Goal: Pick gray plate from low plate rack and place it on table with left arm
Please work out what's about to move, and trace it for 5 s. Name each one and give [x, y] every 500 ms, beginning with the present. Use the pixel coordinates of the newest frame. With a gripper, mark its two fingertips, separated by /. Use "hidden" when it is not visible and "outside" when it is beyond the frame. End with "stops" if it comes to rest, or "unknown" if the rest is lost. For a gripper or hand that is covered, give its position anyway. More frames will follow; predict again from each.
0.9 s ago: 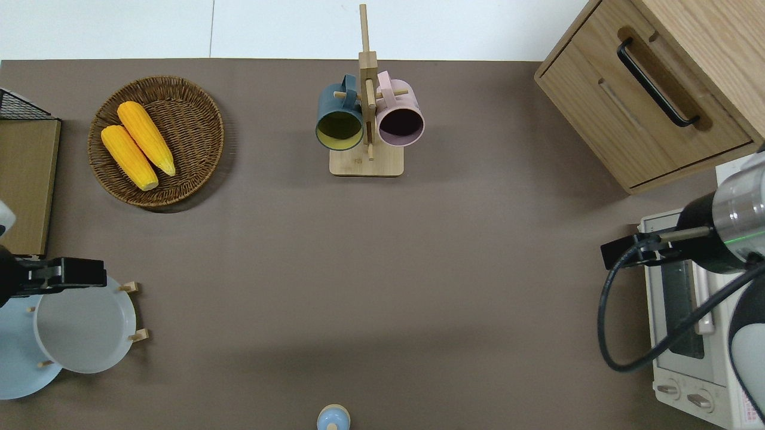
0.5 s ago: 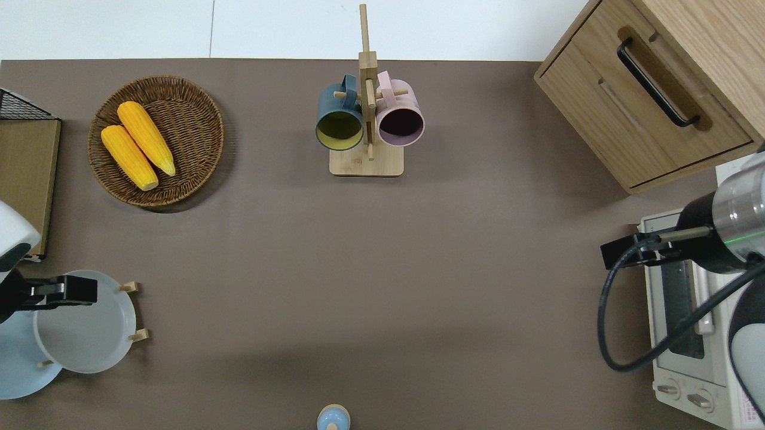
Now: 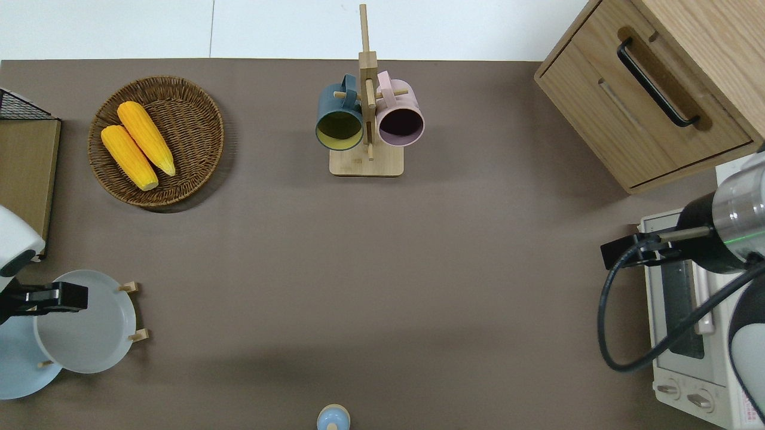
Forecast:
gray plate: [85, 321] [85, 321] [85, 321] [85, 321] [85, 321] [84, 321] [81, 319] [89, 316] [121, 311] [153, 308] [188, 316]
left gripper: [87, 296]/[82, 301] [87, 300]/[82, 304] [88, 303]/[82, 307] [87, 305]/[82, 309] [82, 305]/[77, 308] [78, 305]/[74, 308] [65, 303]/[62, 305] [63, 300]/[60, 302] [83, 297]/[81, 300] [108, 295]/[105, 299] [151, 304]/[148, 307]

